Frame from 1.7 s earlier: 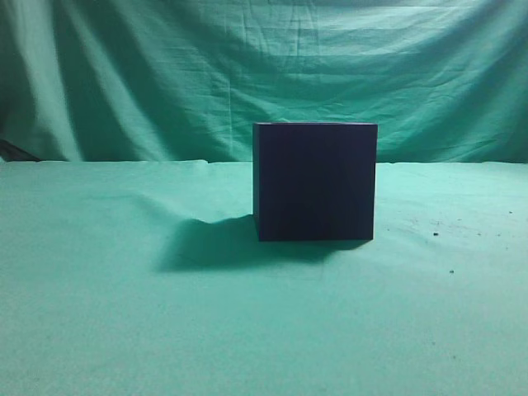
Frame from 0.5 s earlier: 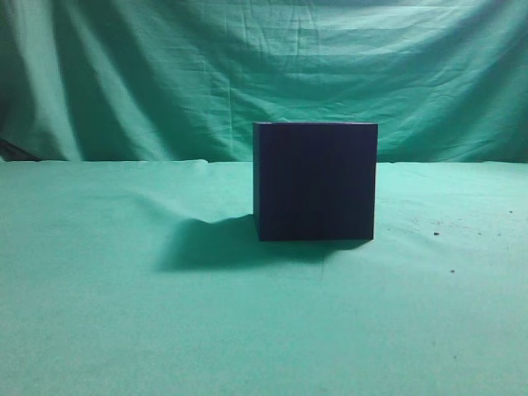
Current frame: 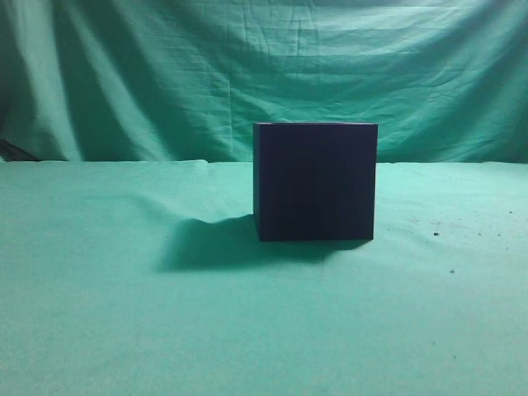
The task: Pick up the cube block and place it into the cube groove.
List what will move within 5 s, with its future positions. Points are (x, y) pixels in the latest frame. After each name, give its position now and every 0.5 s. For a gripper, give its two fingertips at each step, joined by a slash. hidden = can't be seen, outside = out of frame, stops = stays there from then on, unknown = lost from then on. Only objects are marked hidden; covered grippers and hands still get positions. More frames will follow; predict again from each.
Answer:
purple cube block: hidden hidden hidden hidden hidden hidden hidden hidden (353, 40) (326, 71) (318, 81)
robot gripper: outside outside outside outside outside outside (521, 136)/(526, 136) (397, 49)/(460, 47) (309, 24)/(402, 23) (281, 56)/(370, 57) (276, 66)/(358, 67)

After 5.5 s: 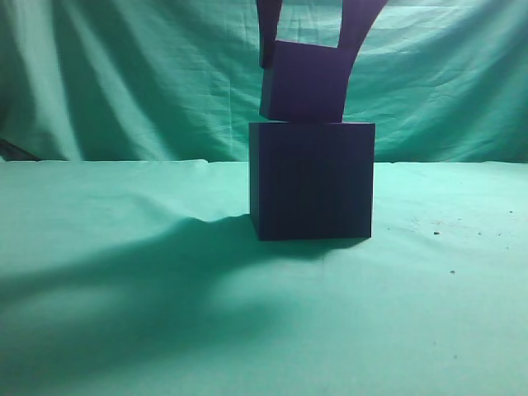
purple cube block: (306, 83) (324, 85) (329, 93) (323, 94) hidden hidden hidden hidden hidden hidden hidden
dark cube groove box: (312, 181) (319, 178) (326, 181) stops
robot gripper: (266, 68)/(345, 70) (282, 71)/(364, 70) (285, 78)/(369, 76) (276, 64)/(359, 64) (260, 11)/(346, 21) outside outside outside outside outside outside

